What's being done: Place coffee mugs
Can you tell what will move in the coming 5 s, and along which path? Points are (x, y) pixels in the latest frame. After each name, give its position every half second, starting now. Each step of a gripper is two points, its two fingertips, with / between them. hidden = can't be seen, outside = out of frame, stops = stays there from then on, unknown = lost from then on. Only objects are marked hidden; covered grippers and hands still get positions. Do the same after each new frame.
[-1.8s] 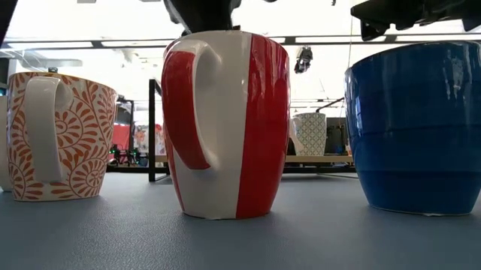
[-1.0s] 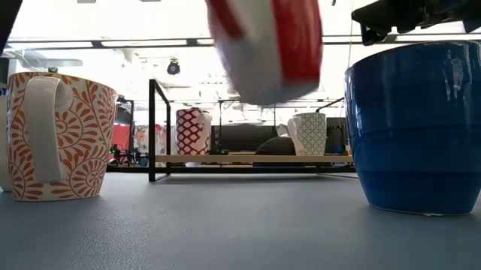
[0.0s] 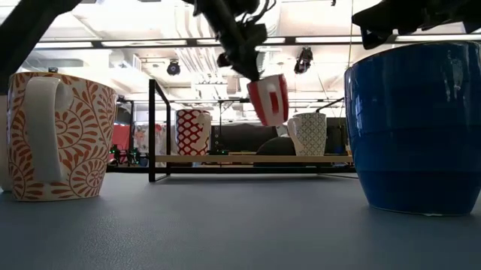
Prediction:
red and white striped mug: (268, 100) (265, 121) (268, 131) stops
robot's left gripper: (259, 83)/(259, 83) (258, 102)/(258, 102) (260, 112)/(260, 112) (260, 111)/(261, 111) (260, 111)/(262, 111) (258, 111)/(261, 111) (259, 111)/(262, 110) (259, 95)/(261, 95) (279, 61)/(280, 60) (270, 57)/(271, 55) (240, 26)/(240, 23)
robot's right gripper: (355, 18)/(355, 18) (356, 24)/(356, 24) (356, 25)/(356, 25) (356, 26)/(356, 26) (356, 26)/(356, 26) (356, 26)/(356, 26) (357, 29)/(357, 29) (358, 30)/(358, 30) (359, 39)/(359, 39) (361, 49)/(361, 49) (352, 24)/(352, 24)

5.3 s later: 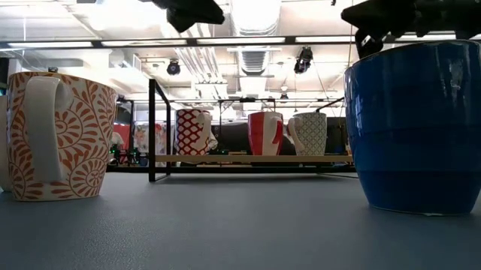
orange floral mug: (62, 137) (62, 137) (62, 137) (62, 137) (74, 121) (160, 82) (229, 94) (238, 121) (236, 126) stops
robot's left gripper: (222, 20)/(221, 16) (201, 35)/(199, 30) (132, 42)/(127, 33) (113, 94)/(100, 86) (103, 115)/(101, 114) (179, 56)/(179, 56) (228, 75)/(229, 75) (227, 103)/(228, 103) (226, 107)/(227, 107) (224, 108)/(225, 109) (227, 107)/(231, 107)
robot's right gripper: (343, 15)/(343, 15) (337, 34)/(337, 34) (339, 38)/(339, 38) (339, 38)/(339, 38) (339, 38)/(339, 38) (343, 41)/(343, 41) (351, 32)/(351, 32) (352, 42)/(352, 43) (351, 42)/(351, 42) (351, 41)/(351, 41) (347, 35)/(347, 35)

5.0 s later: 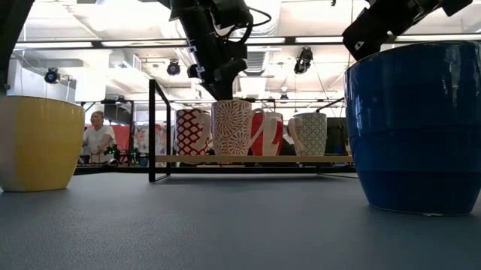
robot's left gripper: (227, 107)/(231, 107) (235, 72)/(234, 70) (237, 101)/(237, 101) (237, 111)/(237, 111) (230, 115)/(230, 115) (227, 114)/(227, 114) (247, 103)/(247, 103) (233, 113)/(233, 113) (246, 102)/(246, 102) (233, 112)/(233, 112) (228, 114)/(228, 114)

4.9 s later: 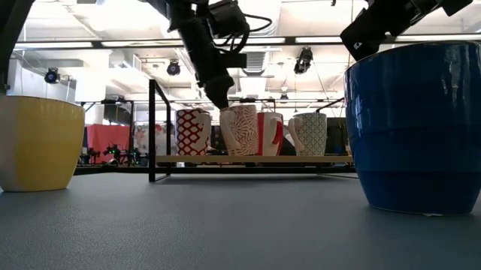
robot's left gripper: (228, 114)/(228, 114) (232, 107)/(232, 107) (255, 90)/(255, 90) (263, 97)/(263, 97) (236, 100)/(236, 100) (241, 99)/(241, 99) (228, 106)/(228, 106) (222, 107)/(222, 107) (226, 105)/(226, 105) (229, 105)/(229, 105) (235, 108)/(235, 108)

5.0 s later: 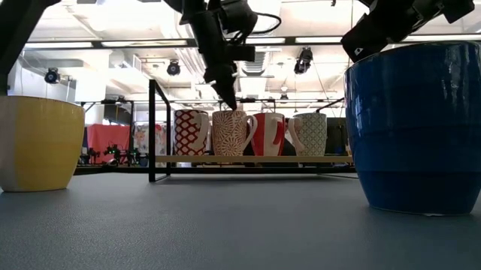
robot's left gripper: (235, 108)/(235, 108) (234, 108)/(234, 108) (253, 52)/(253, 52) outside (204, 11)/(204, 11) (186, 17)/(186, 17) (175, 38)/(175, 38) (87, 74)/(87, 74) (58, 85)/(60, 84) (40, 119)/(42, 119) (44, 113)/(44, 113)
robot's right gripper: (345, 41)/(345, 41) (345, 41)/(345, 41) (348, 24)/(348, 24) outside outside outside outside stops

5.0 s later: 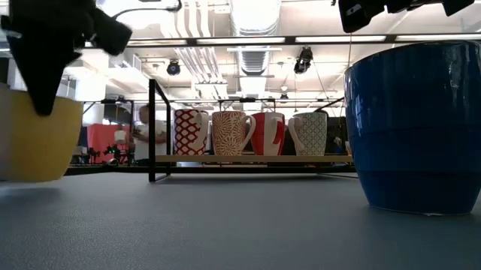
yellow and white mug: (33, 136) (187, 48) (228, 62) (221, 91) (208, 110) (201, 123) (201, 126) (201, 126) (201, 126) (198, 126) (185, 127)
robot's left gripper: (44, 113)/(44, 113) (181, 9)/(181, 8) (235, 36)/(235, 36) (221, 73)/(221, 73) (208, 94)/(208, 94) (205, 106)/(205, 106) (207, 107)/(206, 106) (227, 86)/(228, 86) (254, 98)/(254, 98) (239, 112)/(239, 112) (220, 116)/(220, 116)

